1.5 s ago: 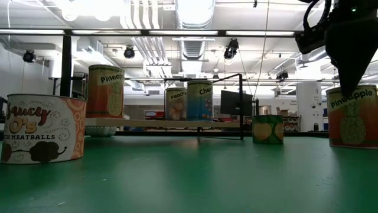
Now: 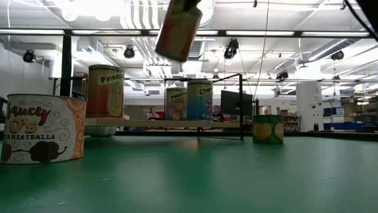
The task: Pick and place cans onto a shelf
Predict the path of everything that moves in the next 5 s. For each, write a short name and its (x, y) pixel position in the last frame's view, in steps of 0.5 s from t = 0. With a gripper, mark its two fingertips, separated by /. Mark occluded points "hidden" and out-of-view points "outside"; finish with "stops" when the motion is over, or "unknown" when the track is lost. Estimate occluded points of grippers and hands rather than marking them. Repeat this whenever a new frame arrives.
pineapple can: (178, 32) (168, 58) (159, 84) (157, 94) (157, 96) (157, 96) (157, 96) (157, 96) (157, 96) (156, 96) (153, 96)
robot's left gripper: outside outside outside outside outside outside/(134, 0) (136, 7)/(142, 7) (162, 44)/(163, 44) (168, 61)/(168, 61) (166, 76)/(166, 76) (160, 79)/(160, 79)
robot's right gripper: (186, 11)/(179, 19) (169, 68)/(163, 69) (163, 74)/(159, 73) (161, 73)/(157, 73) (161, 67)/(156, 66) outside outside outside outside outside outside

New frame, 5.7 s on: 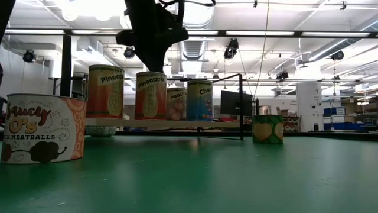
tall green can: hidden hidden hidden hidden hidden hidden hidden (377, 86) (376, 81) (373, 95) (358, 114)
robot's left gripper: (159, 78)/(159, 78) (176, 40)/(176, 40) outside outside outside outside outside outside outside outside outside
robot's right gripper: outside outside outside outside outside outside outside outside outside outside outside/(371, 104)

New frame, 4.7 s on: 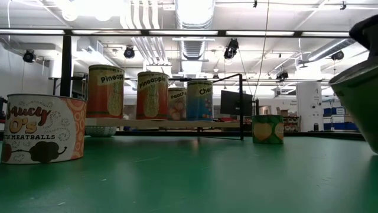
tall green can: (372, 106) (349, 119) (324, 127) (299, 119) (283, 98) (268, 79) (258, 64) (247, 50) (241, 41) (243, 42) (245, 44)
robot's left gripper: outside outside outside outside outside outside outside outside outside (237, 13)/(240, 12) (239, 12)/(239, 12)
robot's right gripper: outside outside/(357, 111) (370, 77)/(359, 80) (319, 106)/(305, 103) (308, 136)/(292, 129) (276, 66)/(258, 74) (253, 53)/(247, 55) (250, 56)/(246, 61) (249, 50)/(245, 58) (249, 51)/(245, 59) (249, 47)/(245, 60)

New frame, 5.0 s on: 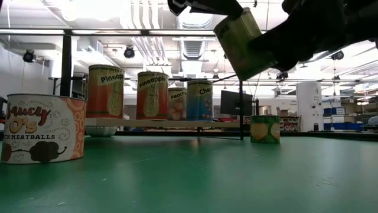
tall green can: (245, 44) (229, 45) (162, 21) (153, 51) (143, 81) (140, 94) (142, 94) (142, 94) (142, 94) (142, 94) (140, 98)
robot's left gripper: (239, 12)/(239, 12) (224, 10)/(224, 10) outside (148, 23)/(148, 23) (141, 66)/(141, 66) (141, 73)/(141, 73) (142, 73)/(142, 73) (142, 73)/(142, 73) (142, 73)/(142, 73) (142, 73)/(142, 73) (142, 78)/(142, 79)
robot's right gripper: (249, 47)/(245, 60) (259, 34)/(249, 51) outside/(260, 3) outside outside outside stops

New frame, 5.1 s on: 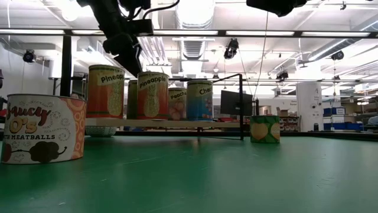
robot's left gripper: (142, 79)/(142, 80) (150, 61)/(149, 61) (145, 77)/(145, 77) (144, 85)/(144, 85) (154, 67)/(154, 67) (164, 67)/(164, 67) (160, 78)/(160, 78) (159, 78)/(159, 78) (164, 45)/(164, 45) (158, 16)/(158, 16) (144, 9)/(144, 9)
robot's right gripper: outside/(246, 1) outside/(246, 0) outside/(247, 2) outside/(247, 2) outside/(247, 2) outside/(247, 3) outside/(247, 3) outside/(247, 4) outside/(247, 7) (248, 8)/(243, 18) (239, 44)/(238, 45)

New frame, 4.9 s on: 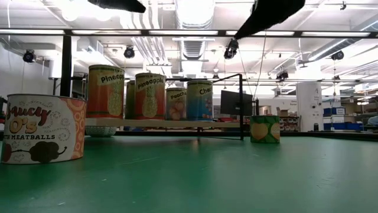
robot's right gripper: (235, 36)/(234, 37) (244, 57)/(244, 57) (200, 73)/(200, 73) (195, 86)/(195, 86) (196, 85)/(196, 85) (181, 67)/(181, 67) (176, 87)/(176, 87) (180, 86)/(180, 86) (181, 86)/(181, 86) (180, 81)/(180, 81) (183, 89)/(183, 89)

